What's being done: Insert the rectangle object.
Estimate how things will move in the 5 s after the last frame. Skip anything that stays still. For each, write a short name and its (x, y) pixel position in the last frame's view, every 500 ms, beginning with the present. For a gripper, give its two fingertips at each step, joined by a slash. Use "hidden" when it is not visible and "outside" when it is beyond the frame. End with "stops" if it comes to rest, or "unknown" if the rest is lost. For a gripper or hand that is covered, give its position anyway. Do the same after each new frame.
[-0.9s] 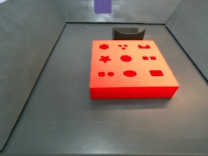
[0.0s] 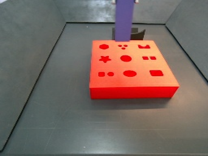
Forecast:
purple rectangular peg: (124, 16) (135, 21) (148, 29) (161, 38) (169, 43) (170, 49) (167, 49) (165, 52) (167, 55) (166, 57) (168, 54)
gripper: (134, 1)/(114, 2) (146, 8)/(128, 9) (157, 24)/(139, 25) (171, 26)/(154, 28) (178, 40)/(162, 43) (178, 40)/(162, 43) (174, 47)/(158, 49) (174, 44)/(159, 45) (177, 48)/(162, 49) (175, 50)/(160, 50) (178, 46)/(162, 47)

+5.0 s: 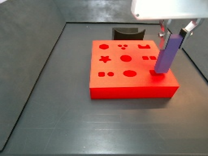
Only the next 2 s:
purple rectangular peg: (168, 54) (166, 53) (163, 57) (161, 64) (158, 72)
gripper: (178, 46)/(162, 47) (175, 46)/(160, 46) (172, 51)/(157, 51) (169, 58)/(155, 58) (166, 68)/(152, 68)

